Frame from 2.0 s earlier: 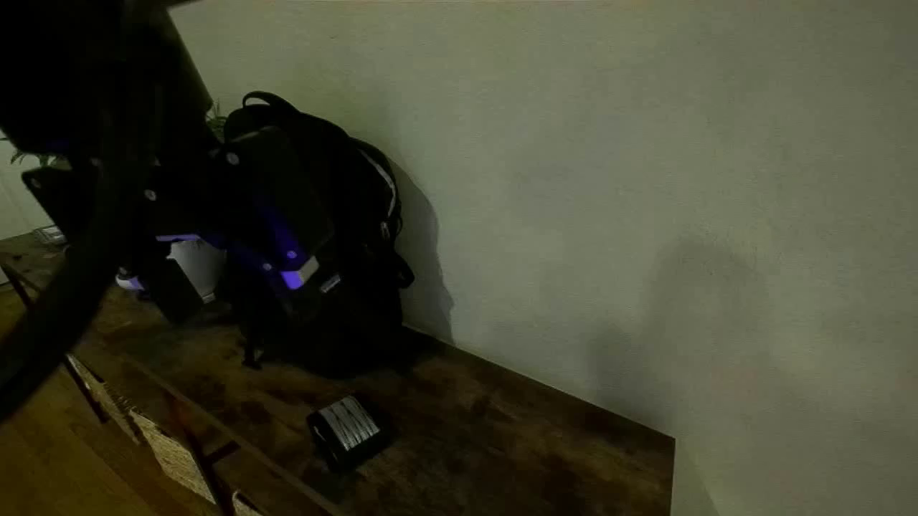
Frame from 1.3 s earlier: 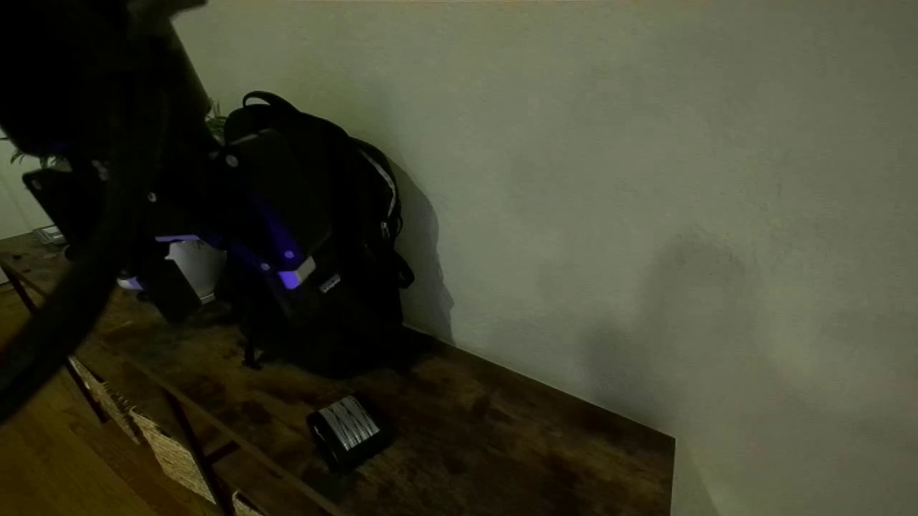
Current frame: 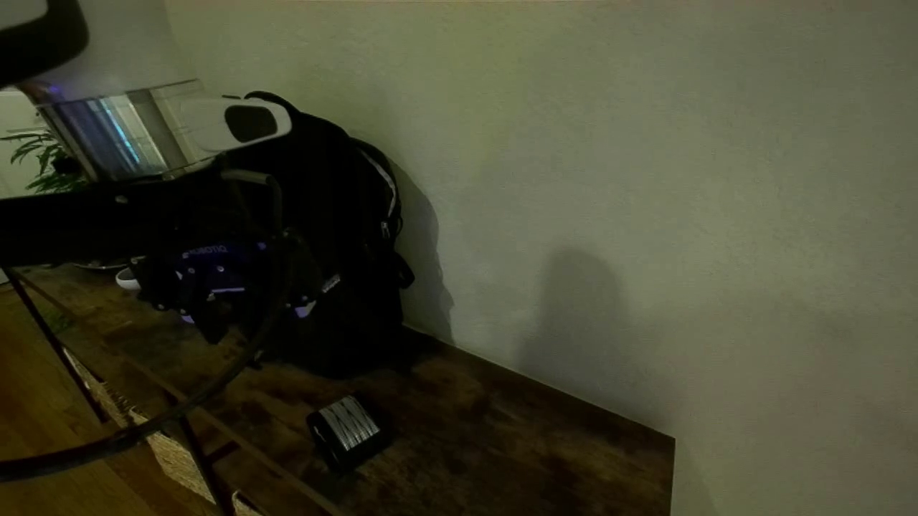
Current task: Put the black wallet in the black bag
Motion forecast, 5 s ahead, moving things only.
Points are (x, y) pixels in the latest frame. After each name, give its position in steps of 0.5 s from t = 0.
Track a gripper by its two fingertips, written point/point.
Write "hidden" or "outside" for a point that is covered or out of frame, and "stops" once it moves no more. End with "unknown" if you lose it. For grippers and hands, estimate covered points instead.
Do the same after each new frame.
gripper: (309, 329)/(228, 334) (308, 337)/(230, 345) (311, 347)/(238, 363) (316, 345)/(245, 362) (324, 349)/(255, 372) (352, 364)/(289, 394) (361, 379)/(303, 411) (367, 391)/(313, 424) (368, 396)/(317, 429) (367, 405)/(316, 440) (360, 408)/(326, 432)

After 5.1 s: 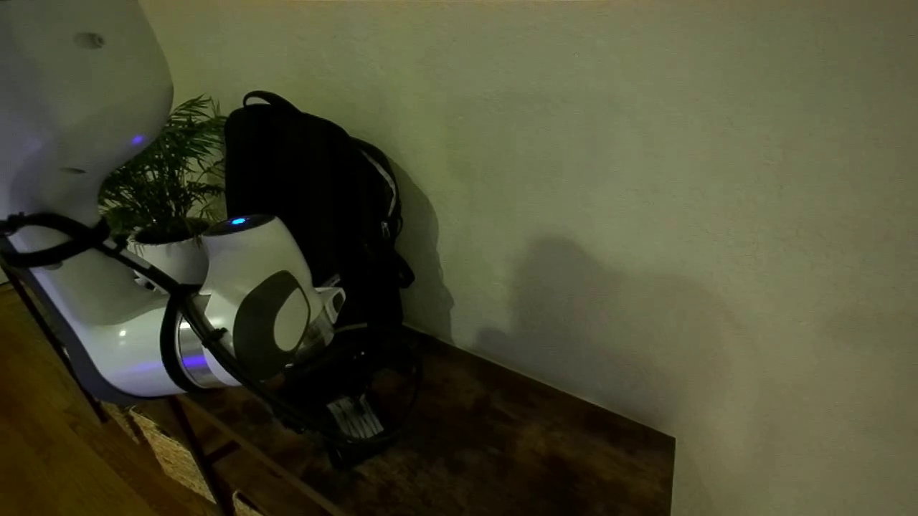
black wallet: (354, 430) (364, 427) (356, 427) (362, 423) (368, 418) (374, 414) (374, 414) (366, 417) (360, 419) stops
gripper: (359, 409)/(328, 431) (349, 419)/(342, 423) (337, 416)/(334, 418) (341, 401)/(338, 403) (362, 390)/(360, 391) (385, 384)/(383, 385) (386, 384)/(383, 385) (376, 387)/(373, 388) (378, 385)/(368, 389) (394, 359)/(357, 372) (394, 343)/(334, 357)

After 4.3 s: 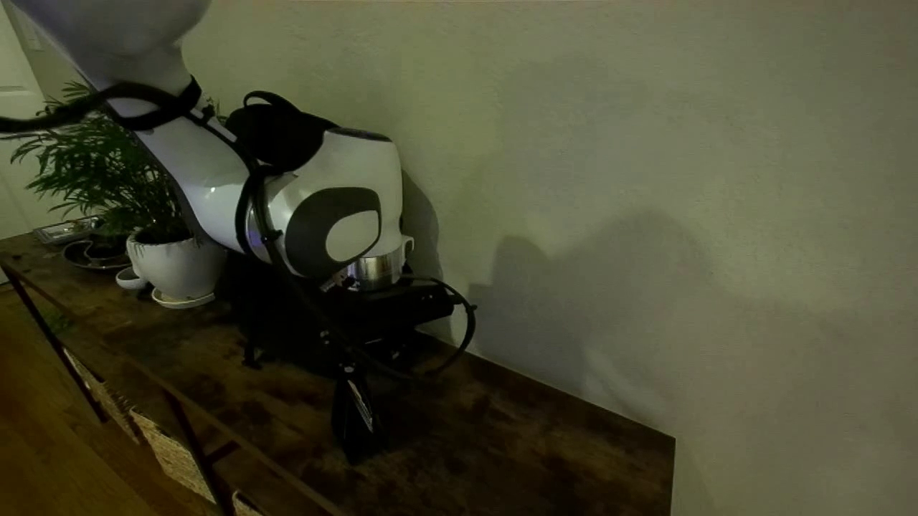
gripper: (389, 370)/(360, 379) (397, 346)/(342, 361) (388, 340)/(327, 354) (375, 357)/(313, 373) (370, 362)/(308, 381) (375, 375)/(314, 395) (382, 379)/(323, 400) (387, 387)/(330, 407) (389, 398)/(333, 415) (379, 411)/(350, 420) (369, 414)/(357, 418)

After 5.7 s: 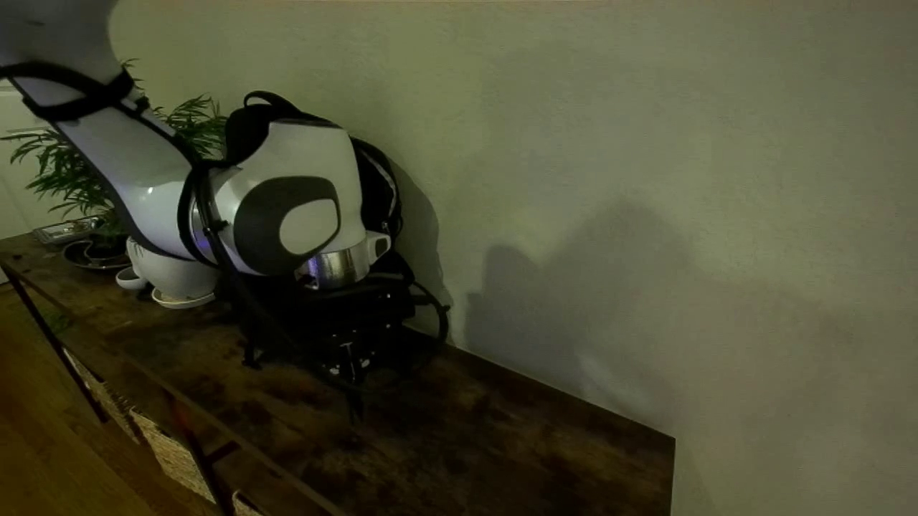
black wallet: (354, 378) (358, 327) (374, 285) (391, 241) (398, 192) (394, 175) (383, 177) (372, 182) (363, 186) (357, 193) (353, 202)
gripper: (361, 378)/(348, 382) (368, 326)/(355, 330) (388, 266)/(375, 272) (404, 221)/(393, 227) (412, 180)/(401, 187) (404, 165)/(393, 172) (396, 168)/(385, 174) (387, 170)/(376, 176) (375, 175)/(363, 180) (373, 180)/(362, 185) (374, 182)/(364, 189)

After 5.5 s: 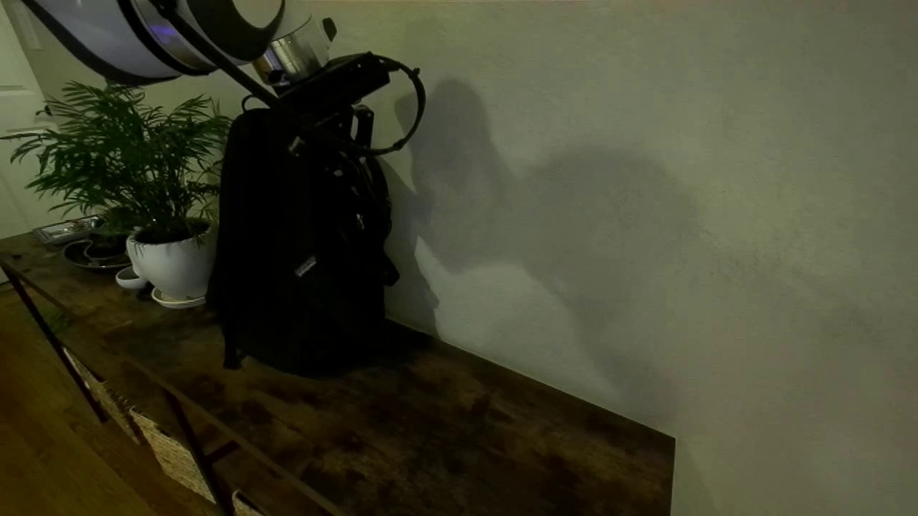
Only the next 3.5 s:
black backpack: (303, 241) (293, 242) (284, 243) (277, 244) (274, 246) (278, 248) (284, 255) (284, 255)
gripper: (363, 175)/(353, 181) (346, 151)/(336, 157) (332, 162)/(322, 167) (335, 166)/(318, 173) (345, 154)/(306, 170) (362, 156)/(314, 172) (350, 155)/(294, 165) (361, 186)/(302, 191)

